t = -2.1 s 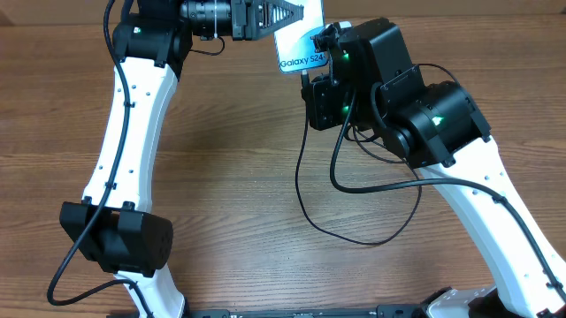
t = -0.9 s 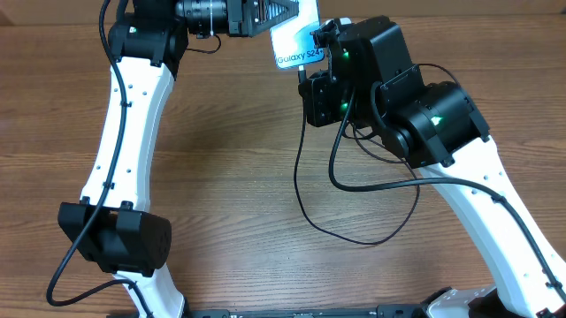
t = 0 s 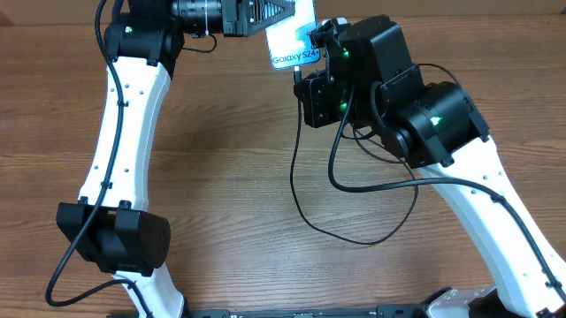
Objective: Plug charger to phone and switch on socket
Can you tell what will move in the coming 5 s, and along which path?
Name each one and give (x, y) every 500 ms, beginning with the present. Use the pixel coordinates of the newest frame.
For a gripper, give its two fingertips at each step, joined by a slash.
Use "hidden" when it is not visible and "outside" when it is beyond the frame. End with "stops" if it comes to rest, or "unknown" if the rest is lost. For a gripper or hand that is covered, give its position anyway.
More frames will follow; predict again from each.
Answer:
Galaxy S24+ phone: (290, 27) (290, 33) (267, 37) (219, 58) (207, 66) stops
robot's left gripper: (292, 11)/(292, 11) (296, 15)/(296, 15) (270, 29)/(270, 29) (215, 61)/(215, 61) (206, 69)/(206, 69) stops
robot's right gripper: (300, 91)/(300, 91) (296, 84)/(296, 84) (308, 103)/(324, 99) (305, 87)/(334, 88) (290, 98)/(324, 100) (293, 98)/(323, 102) (287, 111)/(315, 114) (290, 119)/(313, 121) (299, 128)/(318, 130) (307, 132)/(327, 136) (312, 124)/(328, 128)

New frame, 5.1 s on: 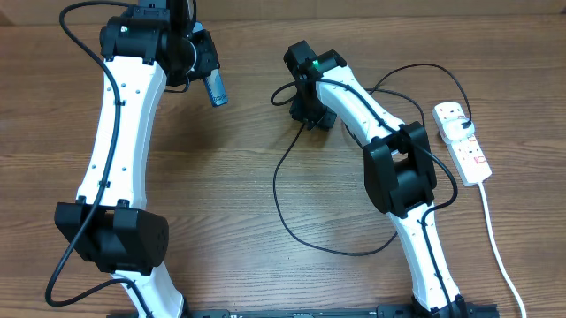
Galaxy S24+ phone: (208, 64) (208, 64) (209, 64) (210, 64) (210, 64) (210, 64) (215, 58) (242, 29) (263, 16) (273, 24) (272, 25)
robot's left gripper: (208, 66)/(208, 66) (208, 66)/(208, 66) (208, 65)/(208, 65) (210, 65)/(210, 65) (210, 65)/(210, 65) (210, 65)/(210, 65) (212, 63)/(213, 63) (257, 10)/(257, 10) outside outside (270, 2)/(270, 2)
robot's right gripper: (312, 124)/(328, 128) (308, 128)/(321, 131) (312, 129)/(318, 131) (312, 129)/(316, 130) (309, 129)/(313, 130) (313, 128)/(317, 129) (314, 127)/(314, 127) (311, 106)/(311, 106) (299, 100)/(299, 100) (291, 99)/(291, 99) (292, 87)/(292, 87)

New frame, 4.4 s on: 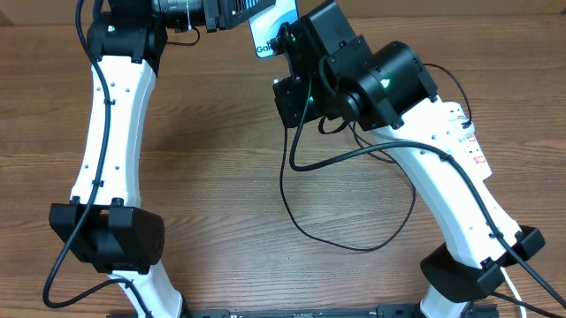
robot's right gripper: (288, 104)/(288, 104) (292, 88)/(292, 88) (291, 86)/(291, 86) (291, 86)/(291, 86) (291, 86)/(291, 86) (290, 86)/(290, 86) (289, 85)/(289, 85) (289, 84)/(289, 84) (288, 81)/(288, 81) (287, 80)/(287, 80) (284, 78)/(284, 78)

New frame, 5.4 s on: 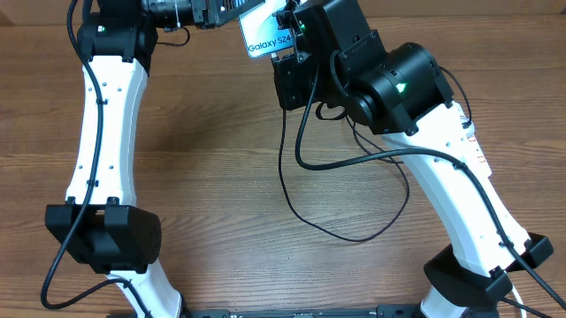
Galaxy S24+ phone: (263, 24) (262, 23) (260, 22) (258, 20) (267, 22) (254, 28) (214, 41) (196, 49) (194, 53) stops
black charger cable: (360, 154) (359, 153) (358, 152) (359, 152) (363, 154) (362, 166) (357, 170) stops
robot's left gripper: outside outside outside outside outside (247, 18)/(247, 18) (212, 42)/(212, 41) (196, 51)/(197, 51) (195, 55)/(195, 55) stops
robot's right gripper: (284, 78)/(284, 78) (282, 77)/(282, 77) (280, 74)/(280, 74) (279, 69)/(279, 69) (293, 72)/(293, 72) (310, 130)/(310, 130) (295, 156)/(300, 156) (266, 137)/(286, 134) (259, 137)/(273, 135) (259, 145)/(273, 143) (267, 145)/(275, 144)

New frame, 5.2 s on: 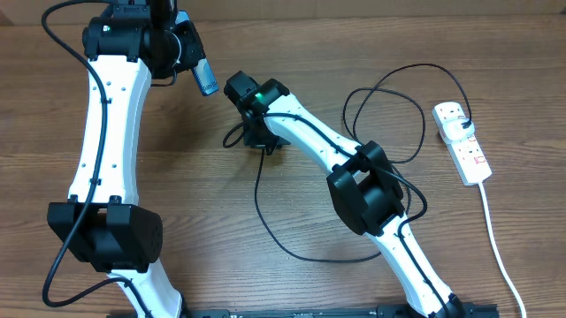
Galaxy S24+ phone: (194, 53) (194, 53) (194, 53) (194, 53) (195, 53) (200, 49) (224, 30) (241, 24) (257, 19) (271, 14) (271, 14)
black charger cable: (359, 170) (360, 169) (360, 168) (360, 168) (360, 167) (361, 167) (363, 165) (363, 159) (363, 153) (362, 148) (359, 148)
robot's left gripper: (195, 55)/(195, 55) (195, 55)/(195, 55) (195, 55)/(195, 55) (195, 55)/(195, 55) (195, 55)/(195, 55) (197, 53)/(197, 53) (226, 13)/(226, 13) outside outside stops
robot's right gripper: (274, 145)/(281, 145) (277, 143)/(284, 142) (278, 141)/(282, 141) (282, 137)/(288, 137) (279, 136)/(287, 136) (284, 137)/(284, 137) (293, 121)/(293, 121) (307, 88)/(307, 88) (297, 77)/(297, 77) (291, 77)/(291, 77) (281, 77)/(281, 77)

